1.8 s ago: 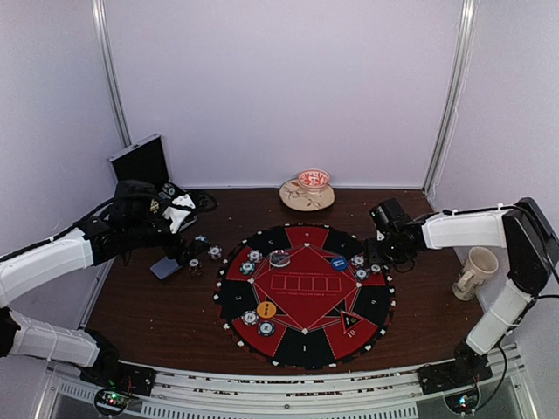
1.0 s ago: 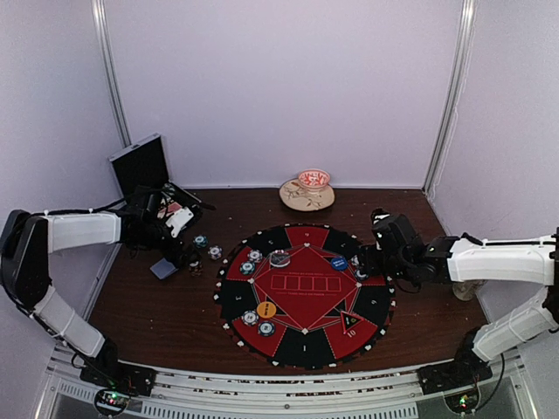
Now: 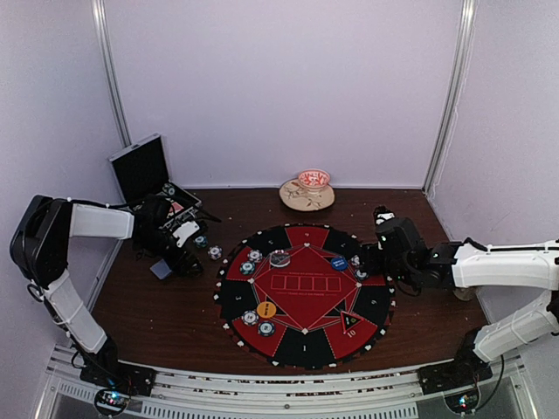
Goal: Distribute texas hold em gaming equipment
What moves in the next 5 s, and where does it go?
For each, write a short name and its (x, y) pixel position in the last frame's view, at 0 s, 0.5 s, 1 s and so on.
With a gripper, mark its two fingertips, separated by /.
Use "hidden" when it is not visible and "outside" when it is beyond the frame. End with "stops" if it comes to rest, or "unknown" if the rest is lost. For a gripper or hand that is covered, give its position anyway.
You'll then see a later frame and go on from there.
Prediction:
black and white poker chip: (194, 264) (194, 264) (194, 264) (194, 264) (193, 262) (191, 256) (189, 253) (210, 284) (232, 316) (248, 336) (250, 334)
robot's left gripper: (188, 254)/(201, 271) (190, 257)/(201, 271) (191, 259)/(200, 270) (193, 261)/(199, 268) (193, 259)/(199, 267) (191, 250)/(197, 258) (193, 247)/(198, 256) (220, 288)/(219, 302) (242, 326)/(236, 341) (255, 330)/(249, 344) (256, 327)/(251, 341)

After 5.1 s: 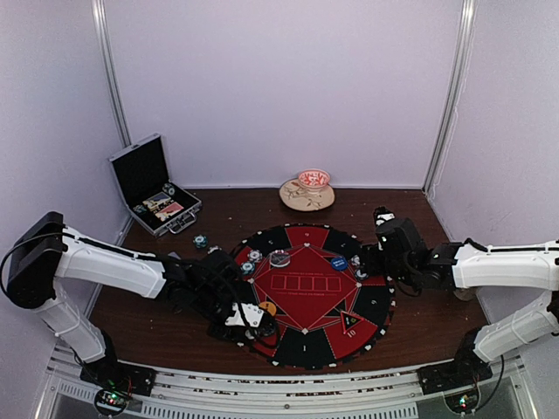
robot's left gripper: (255, 327)/(250, 341) (254, 330)/(249, 344) (255, 329)/(249, 346) (255, 323)/(247, 343) (230, 265)/(231, 299) (186, 238)/(201, 262) (184, 249)/(200, 269) (187, 254)/(200, 271) (190, 258)/(200, 272) (191, 259)/(200, 271) (193, 261)/(200, 271)

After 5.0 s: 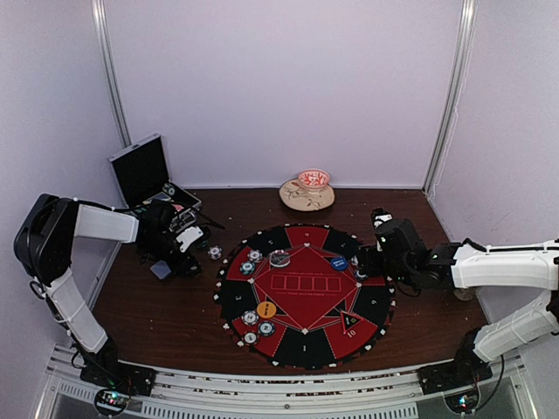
black and white poker chip: (195, 266) (195, 266) (193, 259) (218, 249) (233, 248) (237, 252) stops
robot's left gripper: (193, 261)/(200, 271) (194, 262)/(200, 270) (193, 253)/(199, 262) (223, 234)/(228, 243) (234, 246)/(239, 254) (239, 249)/(244, 258) (240, 251)/(245, 259) (240, 249)/(245, 259) (240, 248)/(246, 258) (235, 230)/(243, 243) (204, 224)/(218, 245)

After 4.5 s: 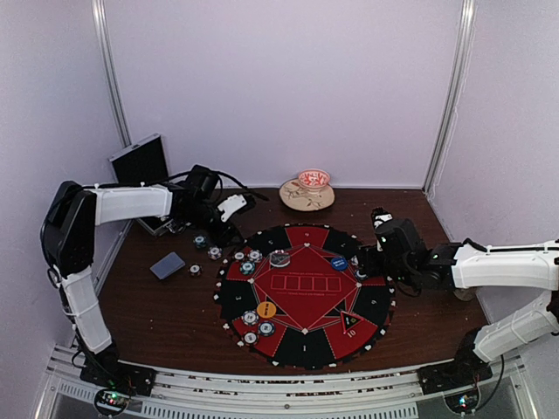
robot's left gripper: (235, 230)/(243, 243) (204, 224)/(218, 245) (175, 226)/(192, 249) (165, 233)/(179, 257) (153, 246)/(164, 266) (156, 246)/(166, 265) (159, 250)/(170, 268) (161, 254)/(172, 273) stops
robot's right gripper: (356, 253)/(382, 248) (354, 255)/(381, 249) (342, 261)/(376, 252) (340, 261)/(374, 253) (339, 264)/(372, 255) (337, 268)/(371, 258) stops

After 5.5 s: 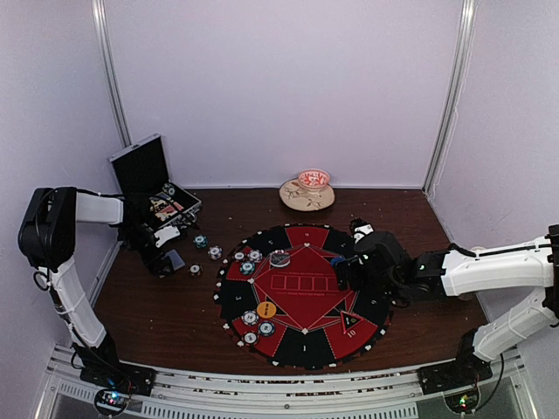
deck of blue-backed cards: (169, 263) (169, 264) (169, 264) (170, 265) (172, 268) (173, 270) (175, 273) (176, 284) (178, 294) stops
robot's left gripper: (164, 258)/(172, 275) (165, 259)/(172, 273) (166, 258)/(172, 272) (167, 260)/(173, 273) (167, 258)/(173, 271) (168, 257)/(173, 269) (170, 265)/(174, 278) (173, 280)/(175, 293) (175, 286)/(177, 300) (176, 287)/(178, 302) (176, 281)/(180, 308)
robot's right gripper: (334, 268)/(368, 257) (330, 270)/(364, 259) (303, 261)/(338, 250) (261, 259)/(294, 251) (220, 268)/(250, 265) (203, 266)/(230, 269) (193, 270)/(215, 278) (180, 276)/(197, 286) (177, 285)/(189, 292) (181, 290)/(185, 293) (181, 293)/(183, 295)

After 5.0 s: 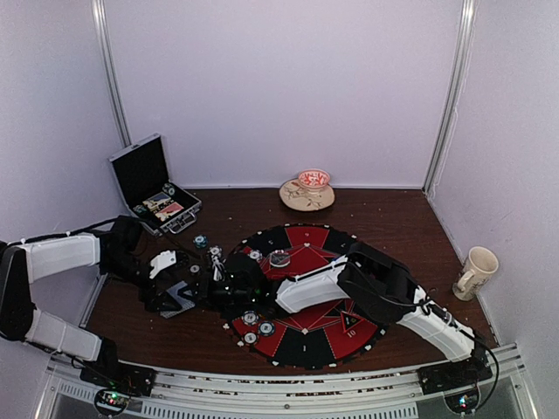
deck of blue-backed cards: (176, 299) (181, 300) (180, 298) (179, 296) (178, 293) (179, 294) (187, 295) (200, 283) (213, 280) stops
robot's left gripper: (176, 281)/(180, 308) (178, 283)/(180, 312) (183, 283)/(183, 315) (182, 288)/(182, 313) (182, 290)/(182, 311) (182, 290)/(182, 312) (189, 273)/(187, 307) (212, 268)/(207, 302) (219, 264)/(216, 298) (221, 266)/(220, 297) (223, 270)/(221, 295)
robot's right gripper: (181, 293)/(183, 295) (186, 295)/(188, 296) (185, 288)/(187, 290) (182, 285)/(184, 287) (182, 285)/(184, 288) (182, 288)/(183, 289) (193, 291)/(195, 293) (209, 276)/(210, 278) (220, 276)/(221, 278) (220, 274)/(221, 276) (221, 272)/(223, 274)

